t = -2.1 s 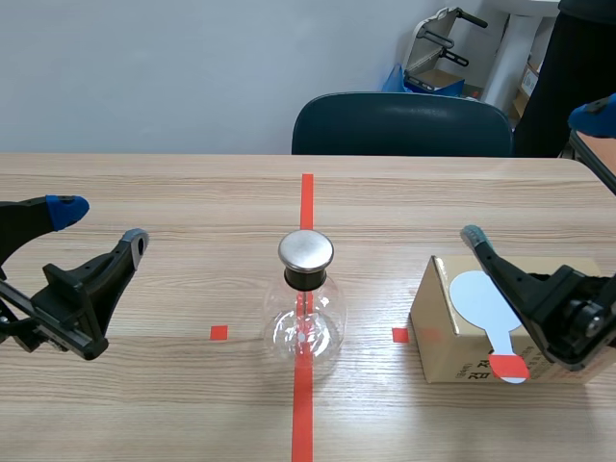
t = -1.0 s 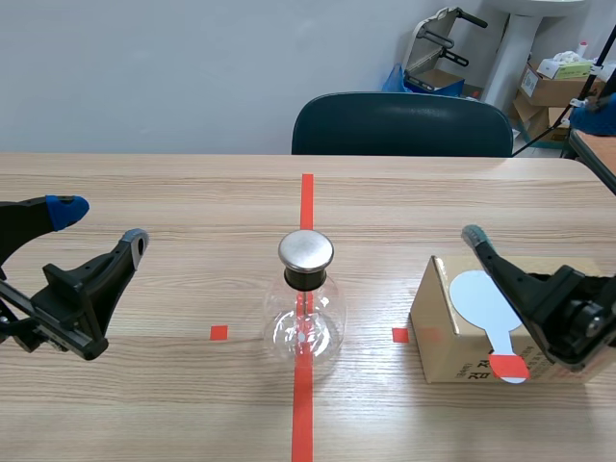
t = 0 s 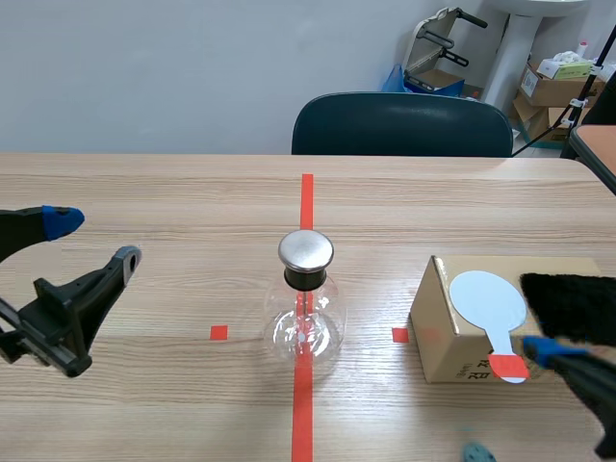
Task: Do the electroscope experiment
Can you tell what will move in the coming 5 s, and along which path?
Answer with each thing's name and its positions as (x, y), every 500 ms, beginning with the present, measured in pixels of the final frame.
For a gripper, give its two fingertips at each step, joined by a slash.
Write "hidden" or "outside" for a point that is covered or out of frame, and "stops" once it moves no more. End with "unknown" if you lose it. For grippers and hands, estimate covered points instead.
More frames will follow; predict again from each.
robot's left gripper: (89, 220)/(136, 249) (101, 300)/(125, 355) (130, 358)/(145, 429) (133, 358)/(149, 428) (133, 359)/(148, 429) (132, 357)/(149, 427) (130, 330)/(148, 399) stops
robot's right gripper: (469, 455)/(527, 358) (539, 371)/(607, 289) (508, 388)/(553, 312) (482, 426)/(525, 350) (482, 425)/(521, 349) (490, 399)/(514, 355) (498, 377)/(499, 376) stops

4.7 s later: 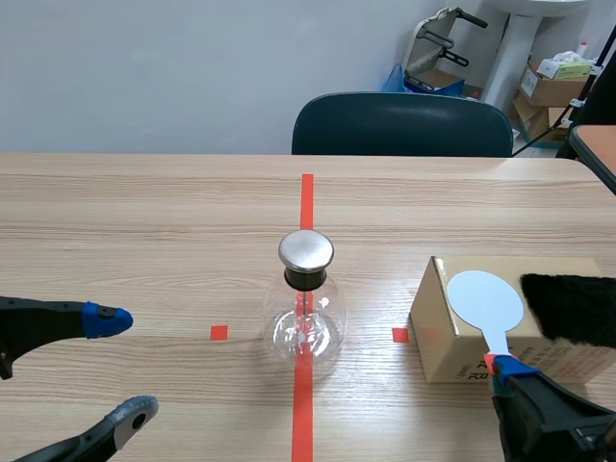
white plastic paddle with red tape: (488, 316) (488, 316) (488, 316) (488, 316) (488, 316) (488, 316) (488, 316) (490, 316) (489, 260) (449, 206) (419, 201)
robot's left gripper: (132, 330)/(152, 398) (132, 331)/(152, 398) (132, 331)/(152, 398) (132, 331)/(152, 398) (132, 331)/(152, 398) (132, 331)/(152, 398) (132, 331)/(152, 398) (132, 341)/(134, 347) (179, 357)/(179, 357) (220, 338)/(220, 338) (243, 329)/(243, 329)
robot's right gripper: (499, 377)/(499, 376) (499, 377)/(499, 376) (499, 377)/(499, 376) (499, 377)/(499, 376) (499, 377)/(499, 376) (499, 377)/(499, 376) (499, 377)/(499, 376) (499, 377)/(499, 376) (512, 304)/(513, 303) (442, 249)/(443, 248) (417, 249)/(417, 248)

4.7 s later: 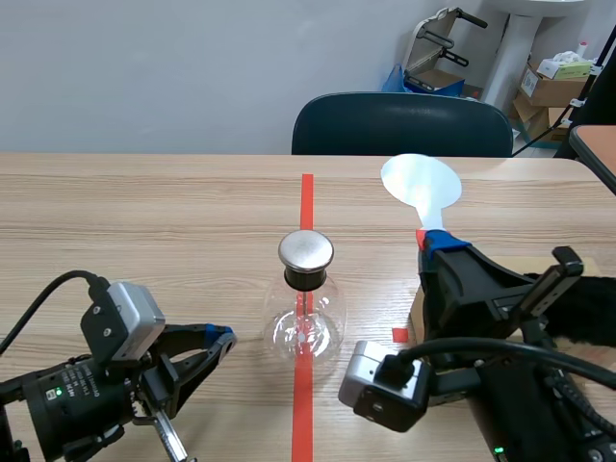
white plastic paddle with red tape: (424, 195) (416, 205) (408, 215) stops
robot's left gripper: (234, 338)/(234, 338) (249, 326)/(249, 326) stops
robot's right gripper: (428, 252)/(429, 251) (414, 255)/(415, 254) (411, 266)/(411, 264) stops

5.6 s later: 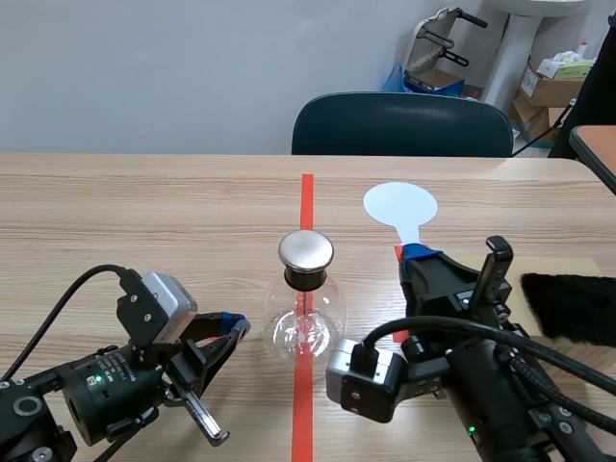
white plastic paddle with red tape: (403, 217) (399, 217) (341, 225) (295, 245) (362, 217) (444, 206) (396, 211) (318, 235) (335, 233) (408, 208) (433, 206)
robot's right gripper: (408, 265)/(409, 263) (406, 265)/(406, 264) (347, 282)/(347, 281) (321, 299)/(321, 297) (374, 269)/(374, 268) (456, 251)/(456, 249) (411, 258)/(411, 256) (328, 294)/(328, 293) (333, 291)/(333, 289) (411, 258)/(412, 256) (434, 254)/(434, 252)

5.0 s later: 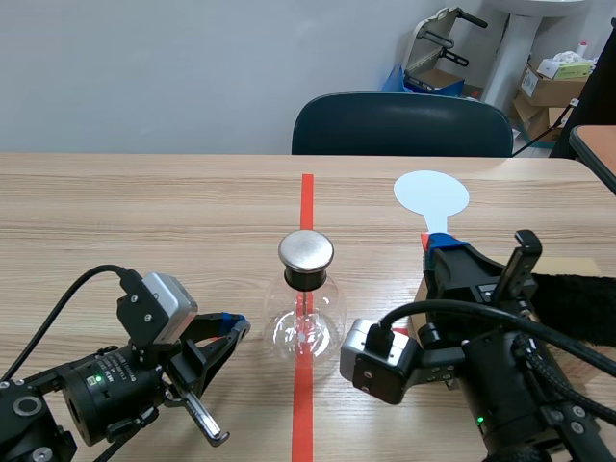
white plastic paddle with red tape: (433, 206) (433, 206) (433, 206) (433, 206) (446, 204) (468, 201) (490, 198) (570, 237) (607, 289) hidden (613, 311)
robot's left gripper: (247, 325)/(247, 325) (247, 325)/(247, 325) (247, 327)/(247, 327) (247, 327)/(247, 327) (247, 327)/(247, 327) (241, 324)/(241, 324) (201, 328)/(201, 328) (156, 326)/(163, 367) (147, 344)/(153, 386) (166, 350)/(177, 389) (163, 341)/(174, 377)
robot's right gripper: (434, 254)/(434, 252) (434, 254)/(434, 252) (434, 254)/(434, 252) (434, 254)/(434, 252) (434, 254)/(434, 252) (434, 249)/(435, 248) (477, 245)/(478, 243) (594, 312)/(596, 311) outside outside outside

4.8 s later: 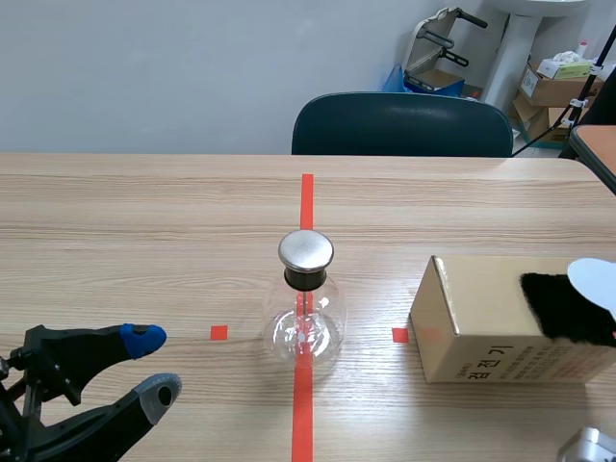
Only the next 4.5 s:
white plastic paddle with red tape: (614, 301) (609, 326) (600, 327) (580, 334) (570, 338) (580, 339) (597, 343) (606, 347) (584, 349) (561, 351)
robot's right gripper: outside outside (602, 395)/(603, 394) outside outside (594, 408)/(595, 407) (563, 427)/(564, 426) (565, 427)/(566, 426) (587, 421)/(588, 419) (604, 418)/(605, 417)

